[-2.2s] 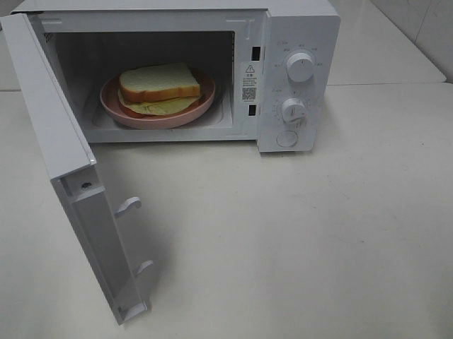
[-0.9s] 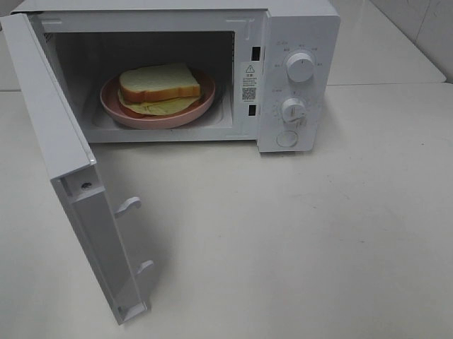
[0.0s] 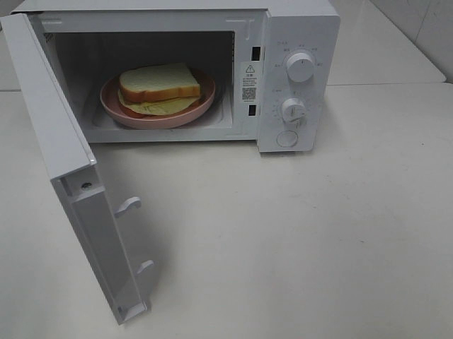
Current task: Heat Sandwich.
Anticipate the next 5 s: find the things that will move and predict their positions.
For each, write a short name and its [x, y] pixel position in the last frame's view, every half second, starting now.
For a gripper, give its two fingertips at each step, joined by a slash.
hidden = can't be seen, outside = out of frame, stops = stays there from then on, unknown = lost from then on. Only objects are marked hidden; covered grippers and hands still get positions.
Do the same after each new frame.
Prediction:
white microwave door: [71, 160] [71, 160] [71, 160] [71, 160] [71, 160] [71, 160] [71, 160] [71, 160] [104, 138] [138, 116] [145, 97]
left gripper: outside outside outside outside outside outside outside outside outside [101, 107]/[105, 111] [144, 91]/[149, 94]

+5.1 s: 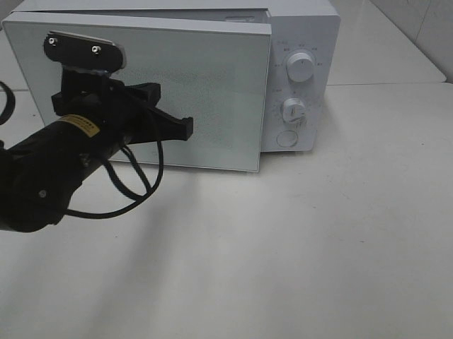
left gripper: [153, 88]/[158, 90] [178, 74]/[184, 77] [204, 61]/[209, 63] [213, 77]/[219, 80] [219, 101]/[225, 104] [205, 135]/[210, 139] [178, 176]/[181, 182] [68, 173]/[69, 179] outside outside outside

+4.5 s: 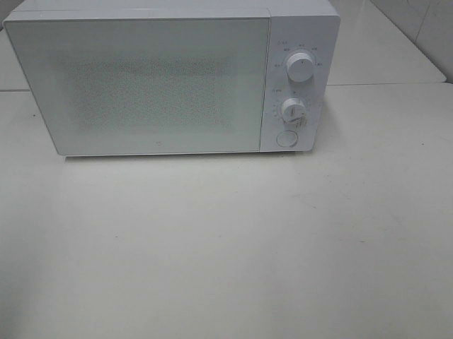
right gripper: outside outside outside outside outside outside outside outside outside [418, 90]/[444, 71] [359, 85]/[384, 69]

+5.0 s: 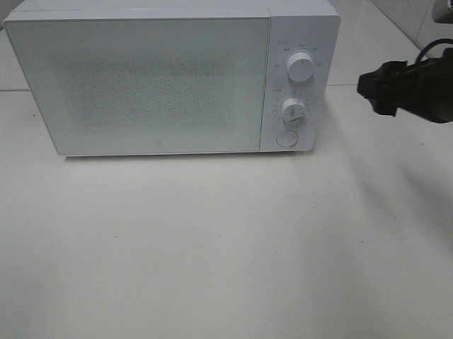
right gripper: [359, 85]/[384, 69] [330, 101]/[361, 93] [305, 117]/[342, 117] [292, 132]/[333, 133] [274, 121]/[316, 122] [270, 110]/[313, 112] [275, 109]/[308, 110] [281, 111]/[303, 111] [281, 111]/[303, 111] [282, 108]/[303, 113] [287, 102]/[301, 119]

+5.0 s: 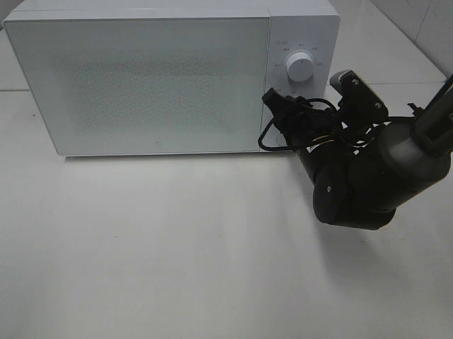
right gripper: [287, 102]/[301, 119] [293, 100]/[294, 121] [297, 100]/[291, 121] [297, 99]/[291, 122] [297, 98]/[290, 123] [298, 99]/[291, 131] [298, 101]/[293, 142] [299, 102]/[291, 143] [299, 104]/[285, 130] [275, 151]/[257, 178] [303, 191]/[284, 224]

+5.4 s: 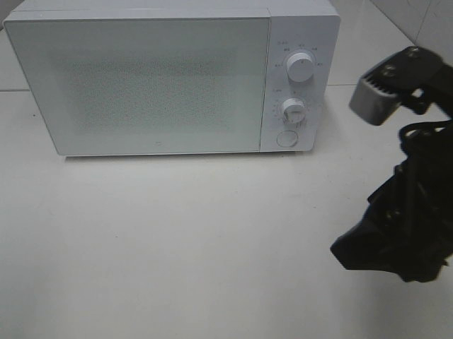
right gripper: [369, 199]/[333, 249] [452, 232]/[440, 238] outside outside outside outside outside [440, 71]/[452, 58] [410, 86]/[436, 76] [360, 112]/[411, 105] [313, 146]/[367, 140]

